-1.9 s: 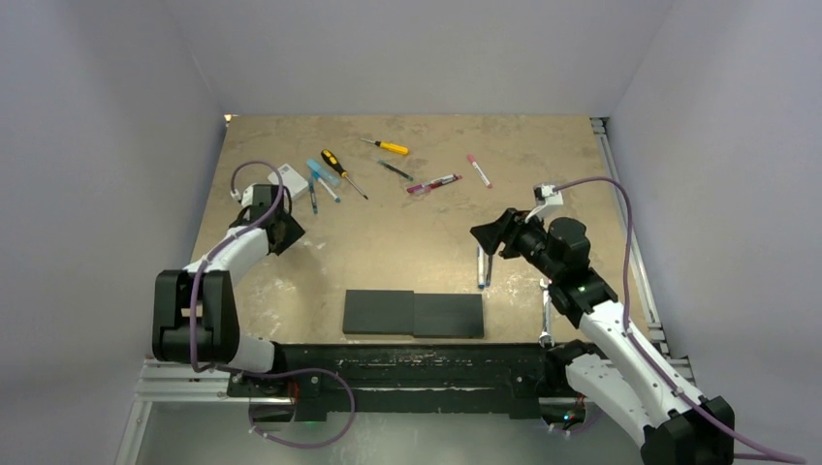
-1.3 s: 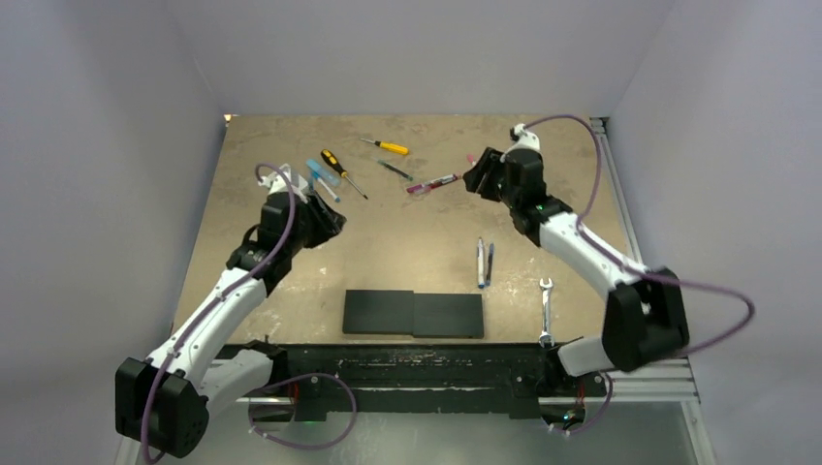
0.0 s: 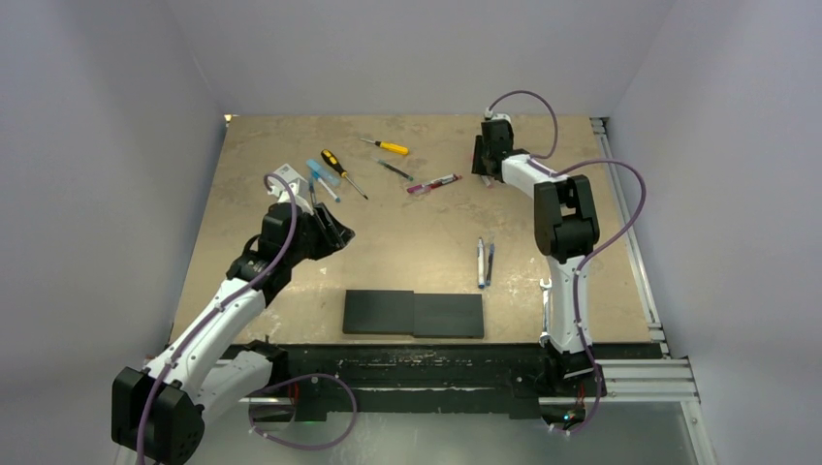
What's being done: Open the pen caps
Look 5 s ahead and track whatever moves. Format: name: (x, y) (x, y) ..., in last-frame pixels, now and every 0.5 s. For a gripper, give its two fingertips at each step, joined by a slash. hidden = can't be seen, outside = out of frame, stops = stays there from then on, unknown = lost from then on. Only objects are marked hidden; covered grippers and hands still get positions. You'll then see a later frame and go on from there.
white pen with pink trim: (480, 171) (484, 168) (487, 164) (452, 198) (436, 214) stops
robot's left gripper: (339, 238)/(352, 232) (340, 237)/(353, 232) (340, 221)/(354, 215) (370, 173)/(383, 172) (427, 186)/(432, 193) (439, 192)/(440, 194) (439, 193)/(440, 195) (440, 193)/(440, 195) (440, 196)/(440, 198) (437, 197)/(437, 198) (425, 189)/(424, 190)
robot's right gripper: (478, 168)/(489, 169) (483, 170)/(486, 170) (486, 158)/(489, 158) (438, 200)/(441, 199) (432, 209)/(434, 208) (432, 211)/(434, 209) (425, 223)/(436, 214) (423, 222)/(427, 215) (423, 217)/(423, 216) (423, 218)/(424, 217) (426, 209)/(427, 209)

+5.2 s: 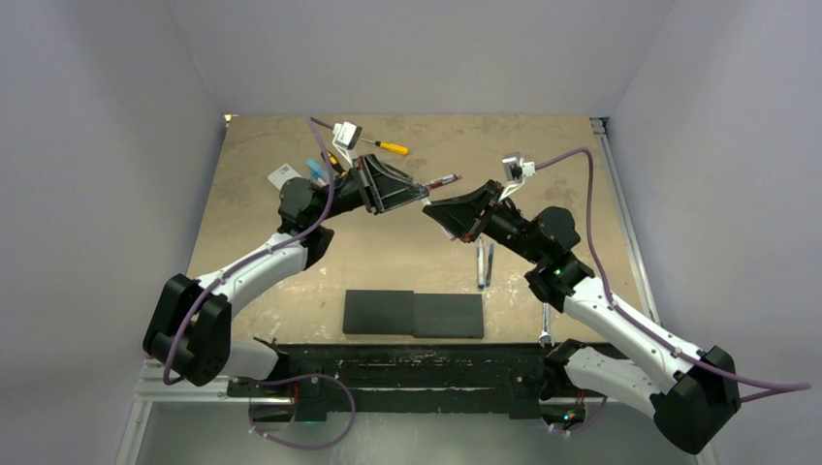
white pen with pink trim: (437, 217) (445, 215) (457, 220) (474, 238) (490, 256) (500, 268) stops
robot's left gripper: (424, 185)/(424, 185) (424, 176)/(424, 176) (344, 77)/(344, 77) (374, 178)/(376, 178) (367, 226)/(369, 225) (368, 228)/(369, 228) (368, 228)/(369, 228) (338, 224)/(340, 223) (299, 246)/(302, 245) (303, 249)/(307, 247) (304, 244)/(315, 239)
robot's right gripper: (428, 205)/(428, 205) (433, 197)/(433, 196) (443, 209)/(444, 208) (493, 218)/(494, 218) (503, 246)/(504, 247) (499, 255)/(502, 256) (497, 259)/(502, 261) (487, 230)/(506, 237) (471, 226)/(489, 229) (469, 225)/(487, 226) (468, 215)/(487, 217)

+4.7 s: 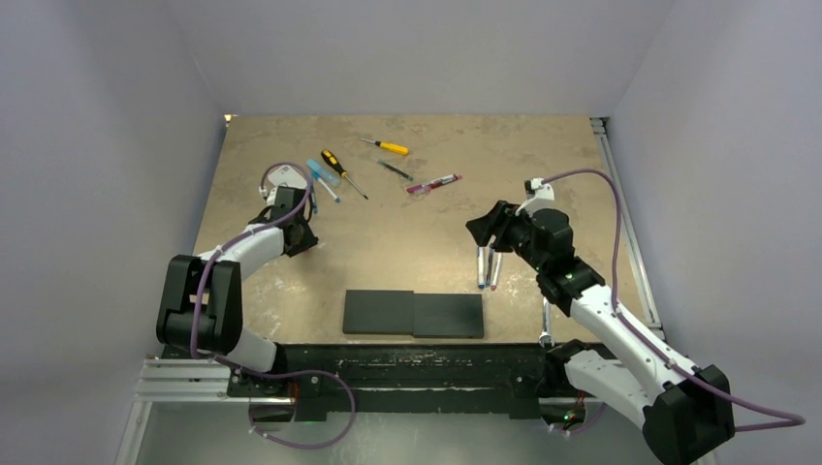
red pen: (438, 185) (438, 185) (438, 185) (438, 185) (438, 185) (432, 197) (423, 205) (423, 206) hidden hidden (414, 213)
clear pen cap: (420, 193) (420, 193) (420, 193) (420, 193) (420, 193) (414, 195) (406, 198) (406, 198) hidden hidden (403, 191)
robot's left gripper: (302, 247)/(309, 244) (327, 221)/(341, 216) (338, 231)/(352, 226) (342, 237)/(354, 231) (348, 234)/(359, 229) (357, 230)/(367, 225) (360, 227)/(370, 223) (358, 229)/(368, 224) (358, 231)/(368, 226) (355, 222)/(366, 217) (377, 184)/(387, 183)
robot's right gripper: (468, 222)/(487, 224) (460, 196)/(478, 200) (439, 183)/(457, 187) (467, 161)/(475, 165) (461, 166)/(464, 167) (451, 192)/(453, 193) (439, 192)/(457, 193) (412, 209)/(431, 201) (414, 208)/(415, 207) (410, 211)/(411, 210) (417, 218)/(417, 218)

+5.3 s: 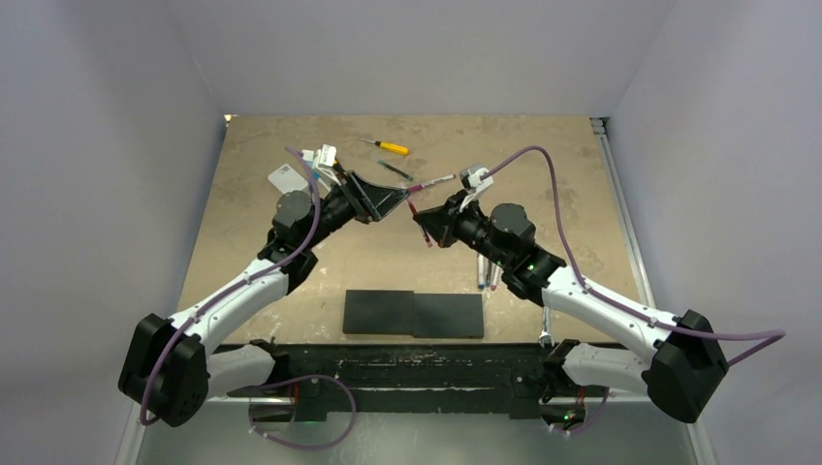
red pen: (416, 217) (416, 218) (417, 220) (417, 222) (419, 226) (433, 237) (468, 244) (475, 256) (472, 264) stops
clear pen cap: (407, 195) (408, 195) (408, 194) (408, 193) (398, 176) (363, 122) hidden hidden hidden hidden hidden
robot's left gripper: (397, 190)/(407, 191) (413, 192)/(414, 192) (415, 183)/(415, 184) (417, 192)/(417, 192) (413, 188)/(413, 189) (377, 122)/(377, 121) (355, 203)/(356, 203) (353, 230)/(355, 230) (352, 233)/(354, 232) (340, 238)/(341, 237) (321, 243)/(323, 242)
robot's right gripper: (416, 214)/(417, 214) (414, 215)/(414, 215) (402, 231)/(415, 219) (410, 216)/(412, 210) (408, 215)/(408, 215) (427, 208)/(427, 208) (498, 237)/(499, 237) (472, 249)/(472, 249) (470, 251)/(475, 252) (454, 236)/(464, 237) (429, 239)/(447, 235)

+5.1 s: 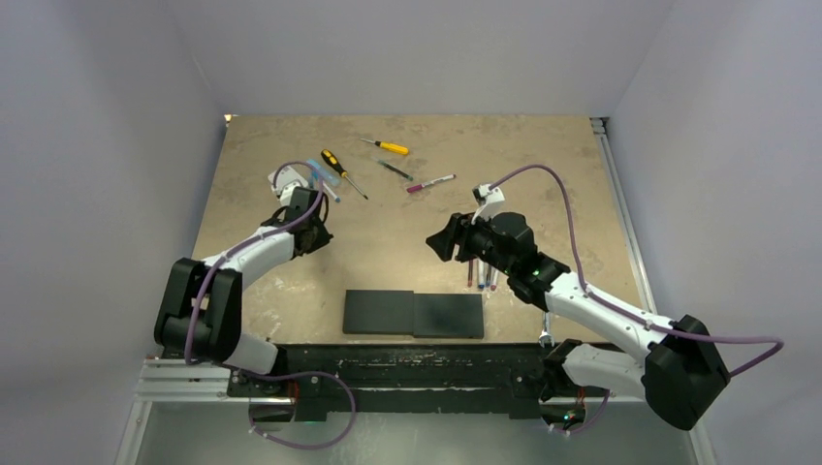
white marker with magenta trim: (432, 182) (432, 182) (432, 182) (432, 182) (432, 183) (432, 193) (433, 203) (433, 204) (432, 208) (427, 217) (421, 224)
robot's left gripper: (320, 241)/(322, 240) (315, 248)/(322, 244) (319, 231)/(332, 224) (332, 234)/(342, 229) (334, 242)/(342, 237) (334, 245)/(343, 240) (341, 250)/(349, 245) (343, 250)/(351, 246) (344, 251)/(352, 247) (341, 231)/(358, 223) (379, 198)/(394, 196)
robot's right gripper: (428, 238)/(447, 233) (425, 240)/(449, 233) (424, 211)/(450, 209) (456, 159)/(462, 161) (443, 159)/(447, 159) (447, 178)/(451, 179) (430, 204)/(437, 204) (425, 203)/(447, 198) (434, 202)/(434, 202) (430, 200)/(430, 200) (420, 229)/(420, 229)

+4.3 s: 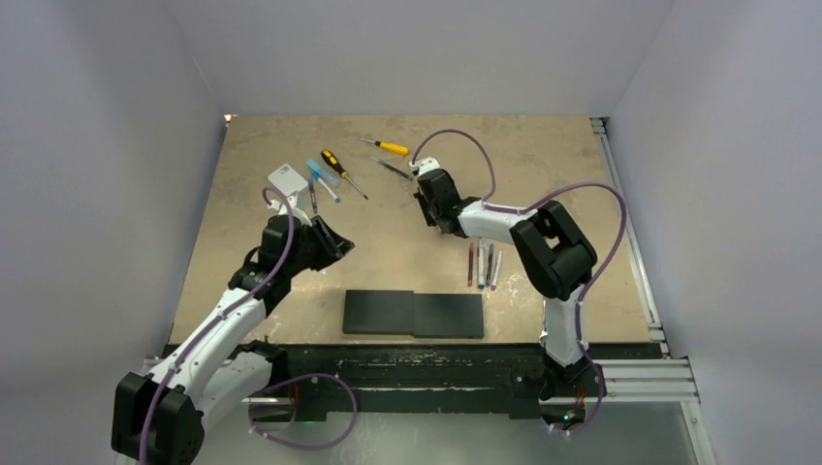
white marker with magenta trim: (430, 213) (424, 220) (418, 228) (415, 232) (416, 235) (414, 234) (427, 239) (449, 244) (460, 249) stops
magenta marker cap: (419, 198) (413, 201) (407, 205) (407, 207) (409, 208) (406, 206) (381, 215) (353, 233) (339, 245) (340, 248) (337, 254)
robot's left gripper: (344, 248)/(352, 244) (351, 204)/(370, 197) (398, 201)/(412, 203) (409, 202)/(412, 203) (417, 206)/(418, 207) (417, 204)/(417, 204) (369, 139)/(369, 139) (345, 204)/(346, 204) (342, 242)/(344, 241) (343, 244)/(344, 243) (336, 248)/(338, 248)
robot's right gripper: (432, 210)/(432, 210) (425, 210)/(425, 210) (416, 226)/(416, 226) (414, 227)/(414, 227) (403, 236)/(412, 228) (406, 231)/(406, 231) (413, 231)/(414, 230) (451, 229)/(452, 230) (458, 242)/(459, 243) (451, 232)/(465, 234) (443, 246)/(446, 246)

